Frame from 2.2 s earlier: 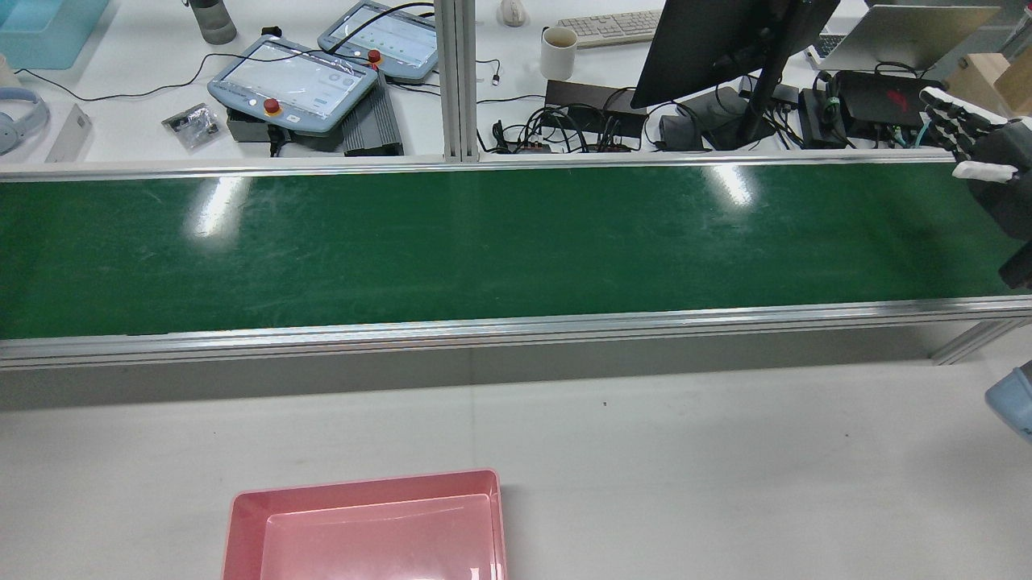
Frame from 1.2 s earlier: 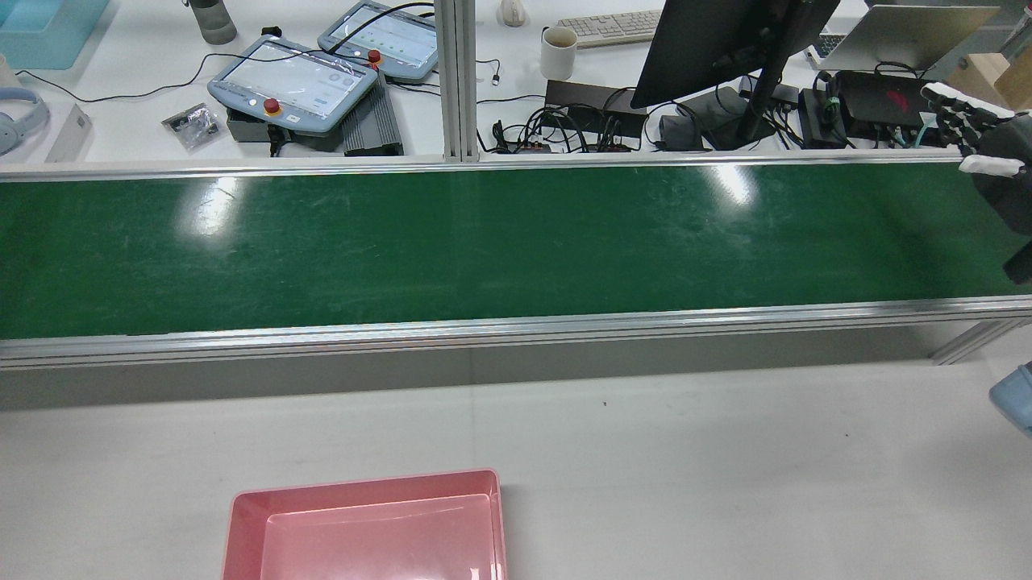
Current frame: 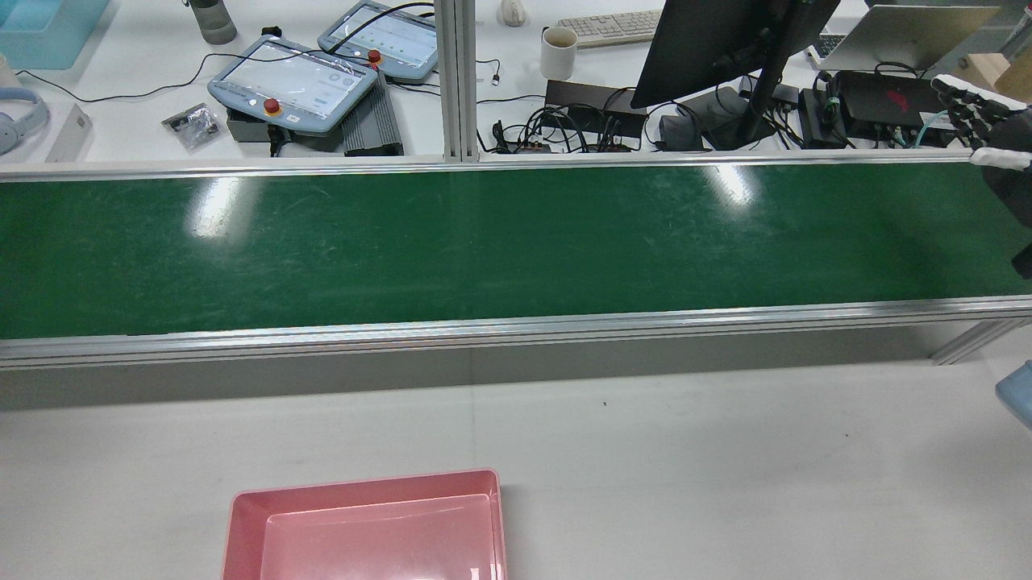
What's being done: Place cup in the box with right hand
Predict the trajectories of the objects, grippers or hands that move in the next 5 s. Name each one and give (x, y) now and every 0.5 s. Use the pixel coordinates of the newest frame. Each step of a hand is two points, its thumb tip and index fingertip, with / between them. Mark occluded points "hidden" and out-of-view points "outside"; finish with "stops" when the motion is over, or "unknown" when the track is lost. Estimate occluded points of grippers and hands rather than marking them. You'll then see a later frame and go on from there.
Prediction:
light blue plastic cup: hidden hidden (2, 219) (30, 214) (66, 213) (111, 213) (150, 211) (192, 209) (233, 208) (275, 207) (316, 206)
right robot hand: (972, 156)/(935, 82) (979, 153)/(939, 81) (979, 155)/(939, 81) (979, 156)/(938, 81) (977, 158)/(937, 82) (976, 159)/(934, 84) (974, 161)/(930, 87) (955, 171)/(926, 97) stops

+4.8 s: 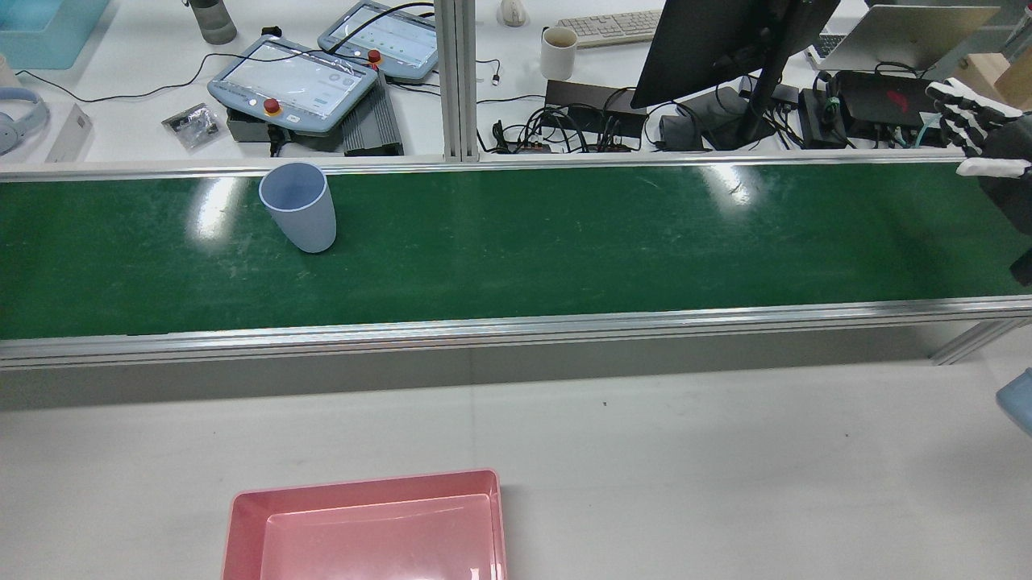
light blue plastic cup: (300, 206) (341, 205) (383, 204) (424, 203) (465, 201) (506, 200) (547, 198) (587, 198) (625, 197) (662, 196) (700, 195)
right robot hand: (958, 168)/(927, 90) (957, 169)/(924, 100) (957, 170)/(922, 110) (956, 171)/(919, 120) (956, 171)/(921, 123) (953, 169)/(932, 113) (953, 169)/(929, 121) (949, 171)/(922, 116) (935, 179)/(905, 109) (920, 181)/(891, 105) (897, 184)/(867, 106)

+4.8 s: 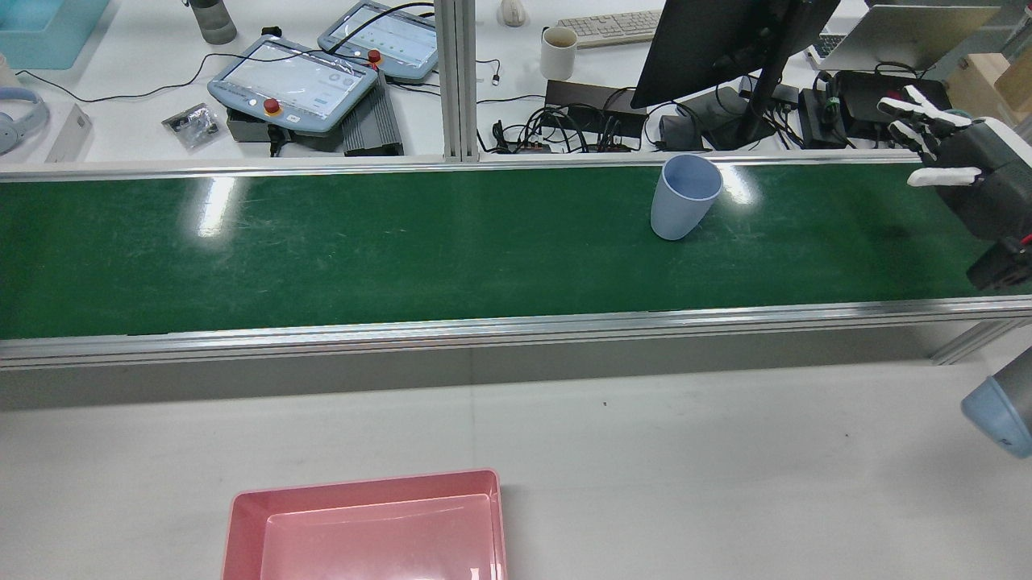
light blue plastic cup: (685, 195) (721, 195) (758, 194) (794, 193) (821, 193) (841, 191) (843, 187) (825, 170) (726, 202) (555, 355) (490, 499)
right robot hand: (909, 180)/(880, 101) (879, 189)/(848, 112) (851, 199)/(819, 120) (826, 209)/(799, 130) (818, 220)/(792, 142) (816, 224)/(792, 152) (811, 198)/(798, 150) (802, 160)/(776, 121) (707, 198)/(662, 151) (530, 380)/(477, 328) (471, 552)/(403, 481)

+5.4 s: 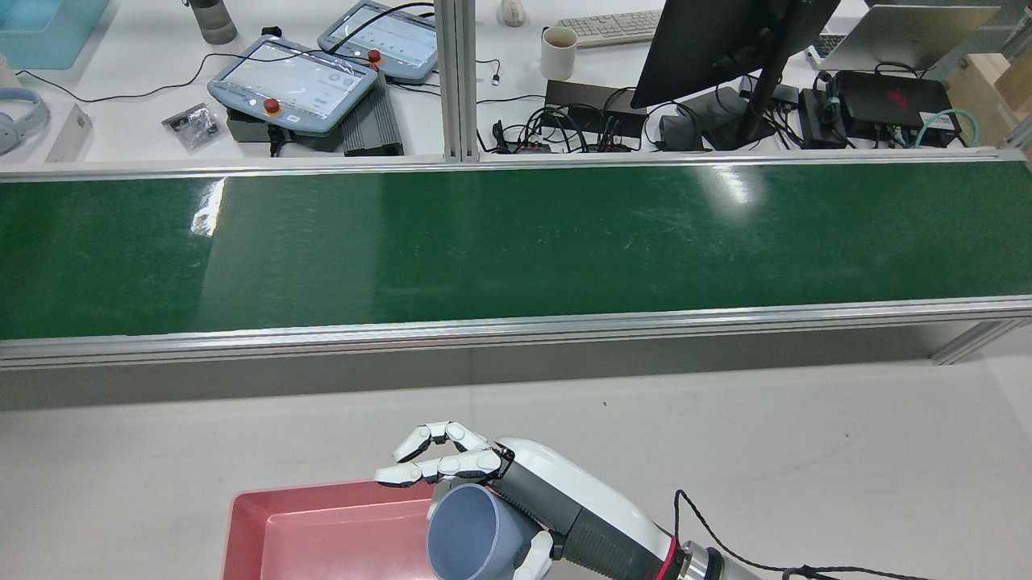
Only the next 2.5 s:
light blue plastic cup: (479, 536) (463, 543) (394, 540) (324, 537) stops
right robot hand: (513, 578)/(377, 477) (509, 576)/(371, 473) (544, 486)/(445, 376) (579, 396)/(520, 279) (744, 215)/(722, 123) (891, 114)/(898, 39)

